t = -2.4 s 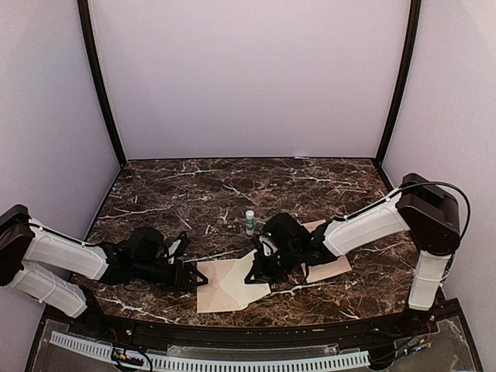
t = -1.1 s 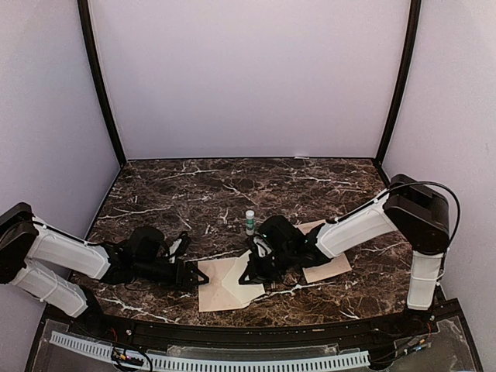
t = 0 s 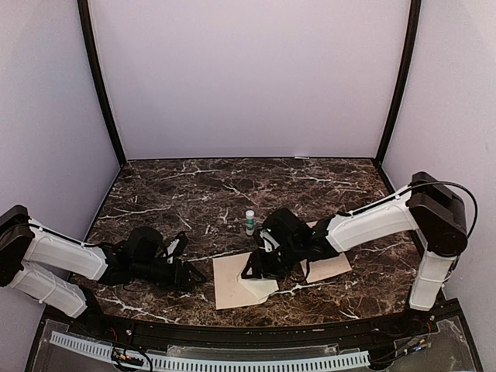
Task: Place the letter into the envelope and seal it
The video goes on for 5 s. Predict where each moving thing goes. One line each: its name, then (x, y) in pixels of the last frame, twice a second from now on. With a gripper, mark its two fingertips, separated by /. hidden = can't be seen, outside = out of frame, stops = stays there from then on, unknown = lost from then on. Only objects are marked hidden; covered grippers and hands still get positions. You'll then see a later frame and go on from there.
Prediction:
peach envelope with cream flap: (243, 280) (248, 278) (248, 279) (248, 281) (247, 281) (249, 281) (251, 281) (254, 281) stops
robot's left gripper: (196, 282)/(206, 280) (209, 268)/(217, 266) (219, 273)/(227, 271) (216, 277)/(225, 276) (219, 277)/(227, 275) (221, 278)/(229, 277) (221, 278)/(229, 277) (220, 278)/(228, 277) (221, 279)/(229, 277) (225, 279)/(232, 278) (228, 279)/(234, 278)
robot's right gripper: (243, 276)/(256, 278) (248, 274)/(265, 274) (260, 272)/(269, 273) (267, 276)/(271, 276) (264, 277)/(265, 277) (258, 280)/(259, 280) (257, 277)/(266, 279) (262, 275)/(279, 276) (269, 273)/(281, 273) (275, 276)/(280, 276) (270, 277)/(271, 277)

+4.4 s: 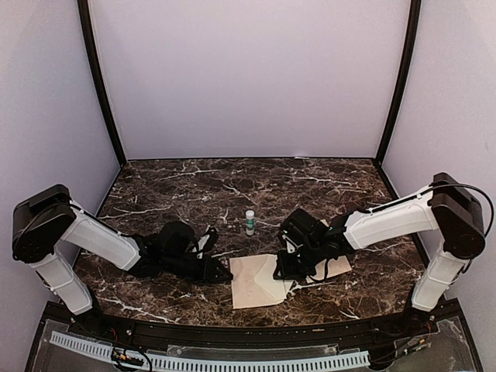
creased letter sheet: (318, 250) (318, 250) (318, 250) (318, 250) (318, 250) (318, 250) (318, 250) (318, 250) (318, 250) (309, 251) (303, 249)
robot's left gripper: (224, 279)/(232, 277) (228, 279)/(234, 278) (228, 279)/(234, 278) (228, 279)/(234, 278) (221, 276)/(231, 275) (202, 236)/(221, 234) (162, 199)/(181, 195) (156, 203)/(177, 201) (159, 205)/(178, 203) (179, 213)/(197, 213) (200, 223)/(217, 223)
robot's right gripper: (275, 276)/(281, 276) (271, 277)/(272, 277) (266, 278)/(266, 278) (263, 278)/(264, 279) (261, 269)/(275, 271) (281, 249)/(310, 250) (318, 229)/(347, 233) (333, 235)/(358, 242) (326, 242)/(345, 249) (321, 248)/(334, 255) (320, 253)/(324, 257)

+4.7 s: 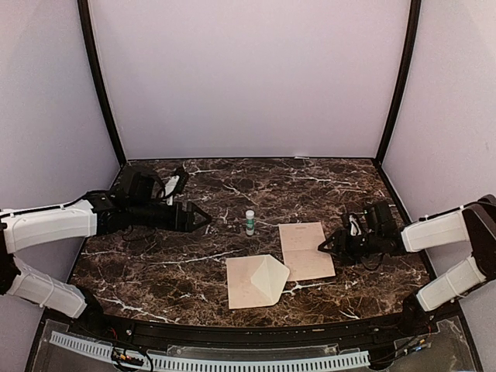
creased letter sheet: (306, 251) (302, 248) (297, 245) (296, 243) (293, 246) (290, 249) (288, 250) (287, 250) (281, 250) (273, 249) (266, 245)
robot's left gripper: (193, 219)/(210, 219) (199, 223)/(217, 222) (194, 220)/(211, 219) (193, 218)/(210, 216) (201, 224)/(216, 223) (208, 248)/(221, 247) (212, 257)/(223, 255) (216, 265)/(226, 263) stops
robot's right gripper: (320, 248)/(330, 255) (320, 257)/(321, 258) (319, 248)/(319, 248) (321, 228)/(321, 228) (320, 237)/(321, 237) (313, 249)/(315, 251) (315, 244)/(324, 250) (303, 245)/(310, 249) (297, 251)/(300, 255) (292, 252)/(294, 255) (282, 253)/(282, 253)

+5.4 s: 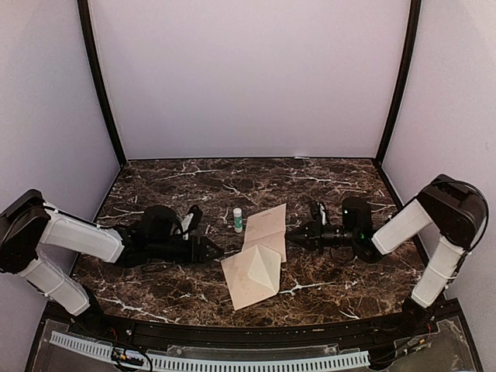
peach envelope with cream flap: (252, 277) (251, 279) (250, 280) (250, 279) (247, 278) (244, 279) (240, 282) (238, 288) (218, 299) (212, 304) (212, 305)
robot's left gripper: (211, 255)/(223, 253) (207, 237)/(220, 235) (225, 246)/(238, 243) (233, 248)/(245, 245) (238, 249)/(249, 247) (240, 250)/(250, 248) (242, 251)/(251, 250) (244, 256)/(252, 254) (244, 257)/(248, 255) (245, 248)/(248, 247) (245, 232)/(247, 232)
robot's right gripper: (286, 236)/(286, 237) (291, 230)/(293, 232) (289, 243)/(298, 248) (282, 243)/(291, 250) (275, 242)/(283, 249) (274, 243)/(282, 252) (271, 246)/(280, 257) (269, 243)/(275, 252) (271, 245)/(277, 254) (276, 236)/(284, 247) (273, 222)/(282, 228)

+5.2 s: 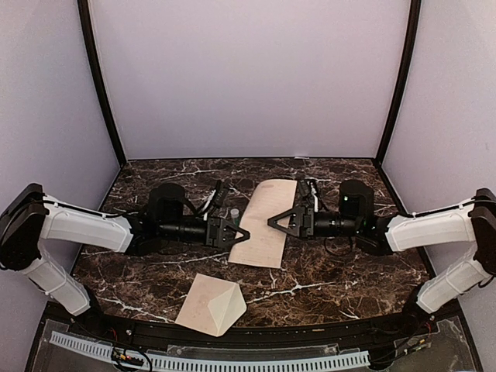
creased letter sheet: (263, 224) (263, 226) (260, 227) (262, 223) (263, 221) (264, 220) (256, 223) (247, 229) (245, 244) (244, 260) (243, 259)
robot's left gripper: (246, 236)/(248, 236) (244, 238)/(247, 238) (233, 226)/(244, 223) (234, 232)/(240, 230) (239, 236)/(240, 235) (239, 234)/(239, 234) (233, 233)/(233, 233) (221, 229)/(221, 229) (222, 238)/(222, 239) (225, 244)/(224, 244) (226, 243)/(226, 243)
robot's right gripper: (269, 223)/(275, 226) (270, 220)/(270, 220) (271, 221)/(271, 221) (276, 217)/(276, 217) (276, 218)/(276, 218) (277, 220)/(277, 220) (297, 202)/(300, 199) (319, 169)/(327, 166) (286, 198)/(297, 191) (256, 245)/(264, 232) (250, 248)/(253, 239)

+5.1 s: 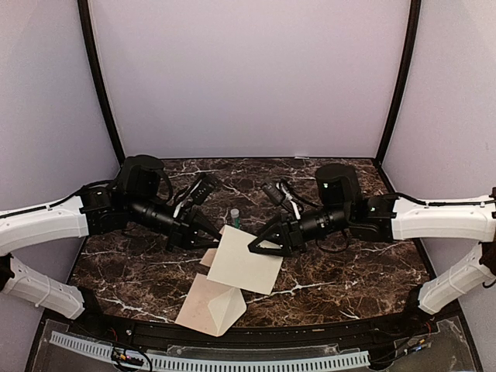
creased letter sheet: (243, 259) (245, 255) (249, 257) (248, 261) (249, 246) (247, 203) (243, 175) (244, 176) (253, 180) (250, 223) (244, 236)
robot's left gripper: (226, 243)/(226, 243) (228, 236)/(227, 241) (215, 207)/(220, 221) (234, 241)/(236, 245) (236, 234)/(236, 234) (224, 193)/(224, 193) (217, 171)/(217, 171) (217, 173)/(217, 173) (210, 194)/(213, 193) (214, 207)/(225, 210) (231, 230)/(231, 230)
robot's right gripper: (250, 249)/(252, 241) (250, 247)/(250, 247) (253, 251)/(253, 251) (250, 254)/(250, 254) (258, 239)/(265, 229) (281, 218)/(287, 215) (264, 200)/(266, 200) (255, 184)/(255, 184) (265, 179)/(265, 179) (260, 225)/(261, 225) (257, 237)/(257, 237)

